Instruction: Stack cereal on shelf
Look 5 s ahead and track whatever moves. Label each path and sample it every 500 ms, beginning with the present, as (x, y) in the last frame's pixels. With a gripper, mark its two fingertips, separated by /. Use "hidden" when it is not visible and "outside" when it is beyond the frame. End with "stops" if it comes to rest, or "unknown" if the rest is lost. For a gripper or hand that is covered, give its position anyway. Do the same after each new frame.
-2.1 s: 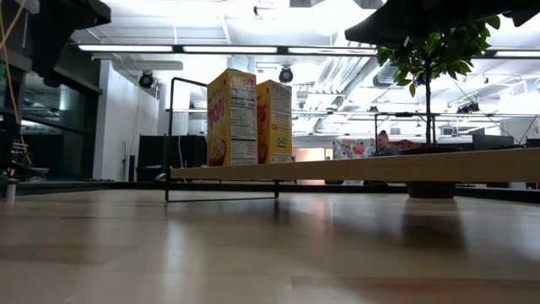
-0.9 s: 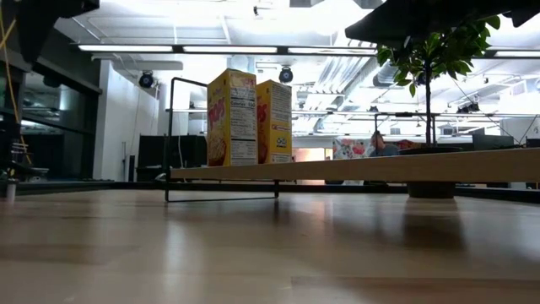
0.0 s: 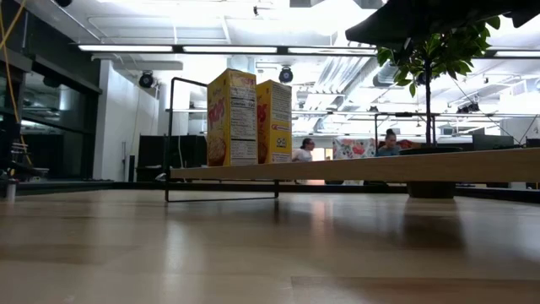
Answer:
green Apple Jacks cereal box: hidden hidden hidden hidden hidden hidden hidden (0, 95) (108, 40) (241, 44) (281, 84)
robot's left gripper: (68, 3)/outside outside (15, 48)/outside (21, 59)/outside (12, 76)/outside (4, 82)/outside outside outside outside outside (274, 33)/(254, 36)

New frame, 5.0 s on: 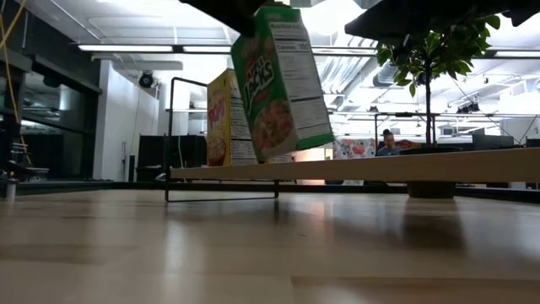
green Apple Jacks cereal box: (281, 84) (277, 93) (271, 101) (267, 104) stops
robot's left gripper: (274, 33)/(254, 36) (274, 45)/(254, 48) (279, 48)/(252, 53) outside outside outside outside outside stops
robot's right gripper: (345, 28)/(345, 28) (345, 28)/(345, 28) (345, 28)/(345, 28) (345, 28)/(345, 28) (345, 23)/(345, 23) outside outside outside outside outside outside

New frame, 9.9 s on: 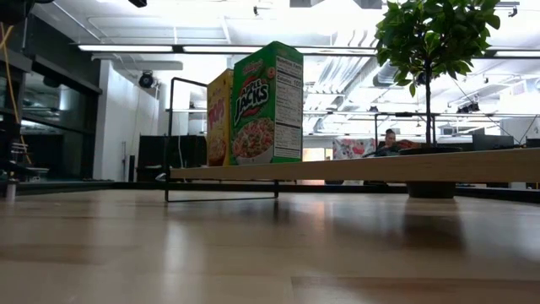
green Apple Jacks cereal box: hidden hidden hidden hidden hidden hidden (333, 37) (319, 79) (310, 95) (307, 96) (307, 109)
robot's right gripper: outside outside outside outside outside outside (333, 17)/(342, 23) (316, 61)/(325, 63) (304, 76)/(313, 78) (302, 76)/(312, 78) (301, 92)/(312, 94)

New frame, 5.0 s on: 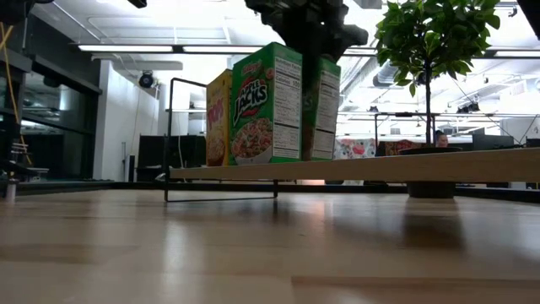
robot's right gripper: (301, 92)/(312, 94) (298, 91)/(309, 94) (294, 90)/(314, 95) (301, 47)/(318, 56) outside/(334, 1) outside outside outside outside outside outside

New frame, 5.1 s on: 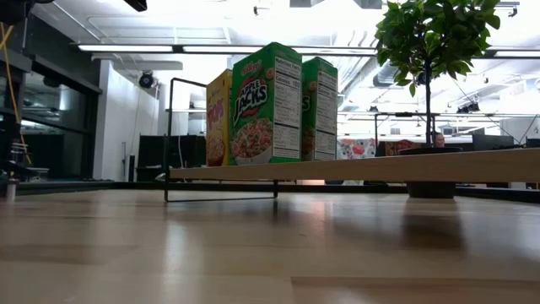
blue Rice Krispies cereal box: hidden hidden hidden hidden hidden hidden (410, 0) (394, 59) (379, 83) stops
robot's right gripper: outside outside outside outside outside outside outside (384, 46)/(391, 51) (367, 68)/(377, 72) (364, 74)/(377, 77) (359, 73)/(379, 78)

